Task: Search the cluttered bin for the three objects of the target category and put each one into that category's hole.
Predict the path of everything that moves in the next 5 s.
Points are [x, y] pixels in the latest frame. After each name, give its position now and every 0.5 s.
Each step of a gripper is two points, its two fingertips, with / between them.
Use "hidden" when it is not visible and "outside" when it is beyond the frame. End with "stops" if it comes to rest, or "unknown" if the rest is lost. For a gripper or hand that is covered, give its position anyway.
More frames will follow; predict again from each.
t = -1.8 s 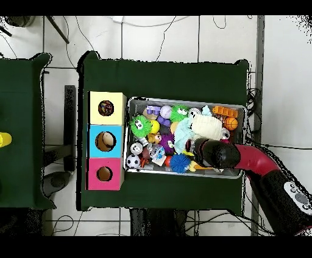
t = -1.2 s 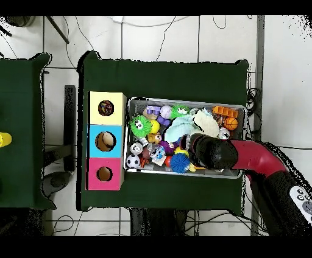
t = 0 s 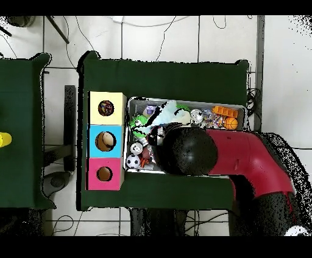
light blue cloth: [160, 120] [142, 117] [140, 140] [138, 148] [144, 145] stops
cream cloth: [180, 122] [172, 124] [166, 145] [161, 157] [164, 161] stops
gripper: [169, 131]/[169, 131] [158, 136]/[158, 136] [150, 159]/[150, 159] [142, 167]/[155, 167] [146, 165]/[159, 166] [153, 162]/[165, 164] [186, 159]/[197, 163] [202, 162]/[212, 166] [198, 163]/[208, 165] [198, 161]/[206, 163] [199, 149]/[206, 150]

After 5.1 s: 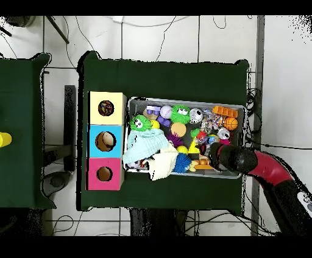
silver can: [196, 115] [195, 115] [193, 115] [193, 115] [193, 115] [193, 115] [193, 115] [193, 115] [193, 115] [192, 117] [191, 119]
silver can: [206, 127] [206, 124] [204, 121] [204, 120] [204, 120] [204, 120] [204, 120] [204, 120] [203, 121] [202, 122] [202, 124]
blue wrapped packet: [209, 141] [209, 135] [209, 131] [209, 129] [209, 130] [209, 131] [209, 131] [209, 132] stops
gripper: [199, 148]/[206, 149] [199, 144]/[206, 144] [199, 142]/[206, 142] [200, 140]/[207, 140] [205, 141]/[213, 141] [218, 137]/[227, 136] [225, 130]/[234, 129] [224, 123]/[233, 123] [216, 119]/[225, 118] [210, 117]/[219, 117] [209, 116]/[218, 116]

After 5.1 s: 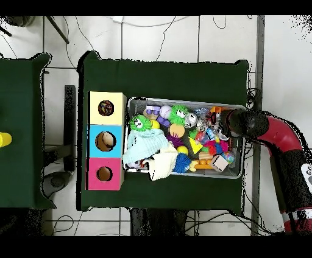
silver can: [202, 124] [202, 124] [202, 124] hidden hidden hidden hidden [207, 127] stops
blue wrapped packet: [209, 134] [209, 135] [209, 135] [207, 136] [207, 136] [207, 136] [206, 138] stops
gripper: [210, 116]/[218, 116] [215, 115]/[215, 115] [211, 114]/[211, 114] [204, 117]/[204, 117] [206, 115]/[206, 115] [204, 116]/[214, 114] [201, 119]/[211, 118] [200, 124]/[209, 123] [209, 127]/[217, 127] stops

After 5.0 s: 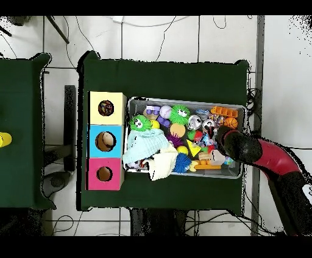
gripper: [209, 126]/[217, 126] [213, 128]/[222, 127] [218, 128]/[228, 128] [215, 129]/[225, 128] [203, 130]/[212, 129] [195, 130]/[204, 129] [196, 129]/[205, 128] [200, 129]/[209, 128] [208, 124]/[218, 123] [210, 111]/[220, 110] [217, 105]/[227, 104]

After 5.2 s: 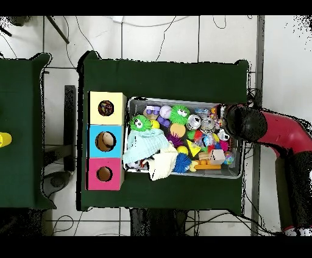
silver can: [223, 135] [223, 135] [223, 135] [223, 135] [222, 135] [221, 135] hidden hidden [218, 136] [214, 142] [207, 154]
blue wrapped packet: [205, 140] [205, 140] [205, 140] [205, 140] [205, 140] [204, 140] [204, 140] [204, 140] [204, 141] [203, 146] [202, 150]
gripper: [222, 106]/[232, 105] [231, 117]/[242, 116] [238, 126]/[249, 126] [234, 130]/[244, 130] [223, 134]/[233, 133] [220, 132]/[230, 131] [219, 130]/[228, 129] [220, 129]/[226, 129] [221, 128]/[224, 128] [220, 134]/[223, 134] [212, 150]/[215, 150]

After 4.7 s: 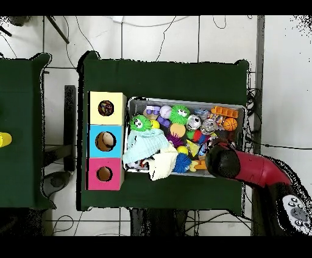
silver can: [212, 146] [203, 159] [202, 163] [202, 166] stops
gripper: [218, 140]/[221, 140] [209, 155]/[212, 154] [201, 159]/[211, 160] [203, 160]/[213, 161] [210, 156]/[220, 157] [213, 144]/[222, 145] [210, 132]/[219, 133] [210, 122]/[220, 123] [212, 120]/[221, 122] [216, 127]/[226, 128] [223, 132]/[233, 134]

